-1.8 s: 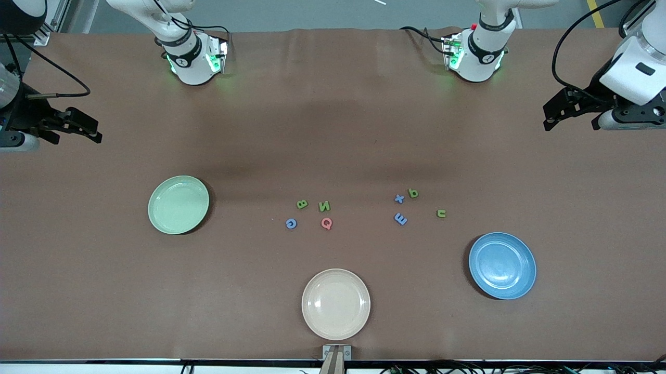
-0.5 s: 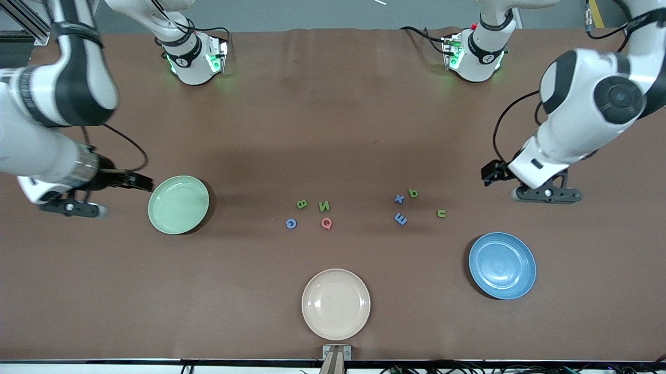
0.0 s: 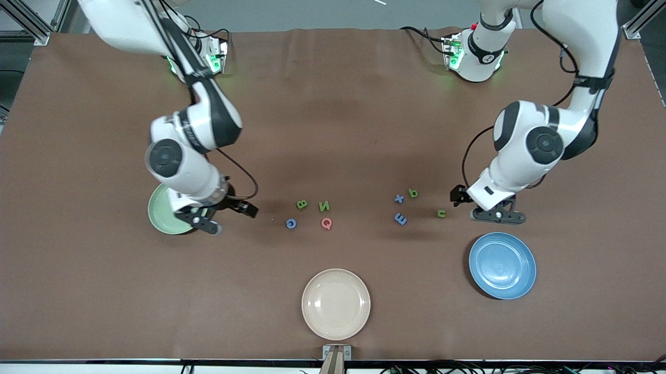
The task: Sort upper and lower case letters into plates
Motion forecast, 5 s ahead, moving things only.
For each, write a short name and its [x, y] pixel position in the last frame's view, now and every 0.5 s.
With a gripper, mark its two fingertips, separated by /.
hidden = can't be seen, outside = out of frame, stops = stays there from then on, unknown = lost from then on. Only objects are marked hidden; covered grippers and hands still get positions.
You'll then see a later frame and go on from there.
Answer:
blue letter G: [291, 223] [291, 223] hidden hidden hidden hidden hidden hidden [191, 203] stops
green letter u: [441, 213] [441, 213] hidden hidden hidden [498, 245] stops
robot's left gripper: [456, 205]/[483, 207] [438, 208]/[459, 211] [434, 212]/[452, 215] [436, 215]/[445, 216] [455, 228]/[464, 229] [506, 247]/[516, 248] [492, 242]/[523, 243] [435, 229]/[464, 225] [402, 225]/[423, 213] [399, 225]/[415, 213] [396, 222]/[408, 212]
robot's right gripper: [227, 203]/[253, 214] [270, 204]/[292, 217] [277, 217]/[296, 229] [285, 221]/[294, 228] [269, 223]/[278, 228] [193, 218]/[203, 220] [183, 202]/[194, 204] [193, 203]/[218, 211] [267, 198]/[289, 210] [281, 198]/[301, 213] [294, 196]/[308, 207]

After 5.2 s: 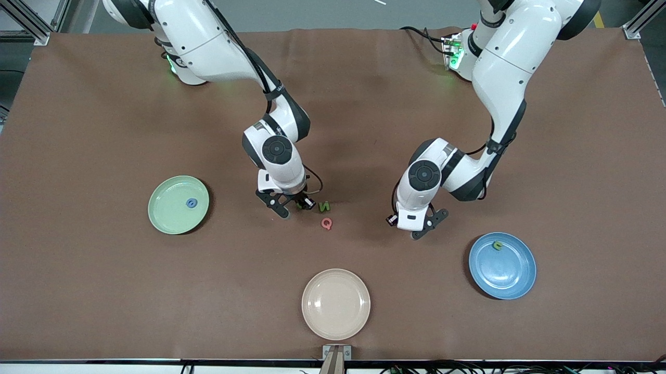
robot's left gripper: [398, 221]/[406, 214] [420, 239]/[427, 235] [482, 254]/[490, 251] [484, 259]/[499, 254] [444, 248]/[469, 237] [410, 215]/[431, 205] [408, 201]/[425, 193] [409, 196]/[422, 190] [411, 194]/[418, 191] [411, 196]/[417, 193] [420, 213]/[427, 210]
robot's right gripper: [298, 201]/[305, 206] [256, 211]/[263, 214] [178, 205]/[186, 206] [168, 198]/[184, 200] [222, 195]/[246, 206] [290, 201]/[311, 216] [308, 200]/[334, 206] [307, 205]/[331, 206] [317, 209]/[327, 209] [290, 225]/[299, 225] [194, 219]/[204, 218]

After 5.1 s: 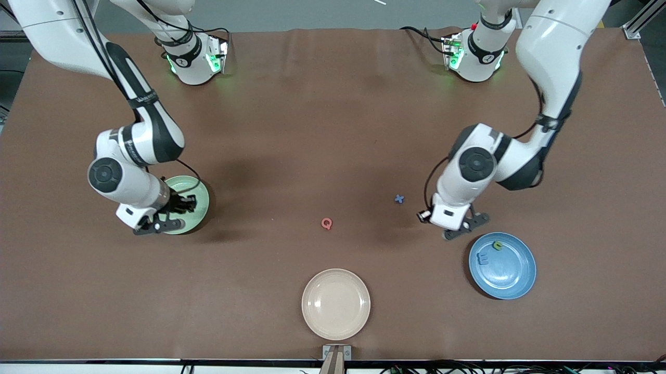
red letter Q: [327, 223] [327, 223] [327, 223] [327, 223] [327, 223] hidden hidden hidden [239, 232] hidden [182, 202]
robot's left gripper: [428, 220]/[435, 216] [496, 248]/[505, 246] [510, 257]/[518, 256] [501, 261]/[528, 258] [447, 247]/[474, 239] [404, 222]/[427, 209] [397, 210]/[411, 194] [392, 204]/[401, 191] [395, 204]/[403, 194] [397, 204]/[401, 198] [419, 233]/[424, 227]
robot's right gripper: [183, 211]/[193, 210] [178, 194]/[195, 191] [237, 197]/[263, 202] [290, 205]/[316, 215] [308, 218]/[332, 222] [316, 219]/[338, 222] [320, 222]/[335, 223] [317, 227]/[328, 227] [266, 236]/[277, 236] [189, 209]/[199, 207] [177, 199]/[189, 197]

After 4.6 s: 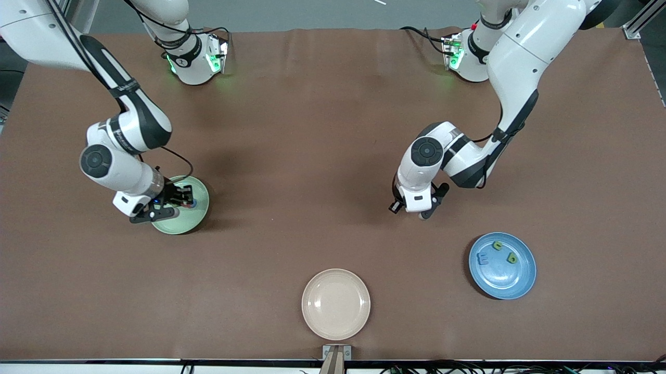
robot's left gripper: [398, 208]/[402, 202] [435, 243]/[440, 237] [486, 255]/[494, 251] [495, 265]/[502, 262] [494, 270]/[514, 264] [512, 259]/[543, 250] [539, 211]/[577, 200] [549, 161]/[595, 155] [550, 138]/[594, 133] [549, 130]/[592, 127] [551, 129]/[594, 126]
robot's right gripper: [180, 202]/[190, 200] [174, 202]/[190, 198] [136, 207]/[164, 204] [76, 196]/[111, 196] [43, 191]/[79, 193] [42, 174]/[79, 176] [47, 155]/[88, 158] [37, 147]/[79, 149] [32, 142]/[75, 143] [39, 130]/[81, 131] [39, 133]/[81, 133]

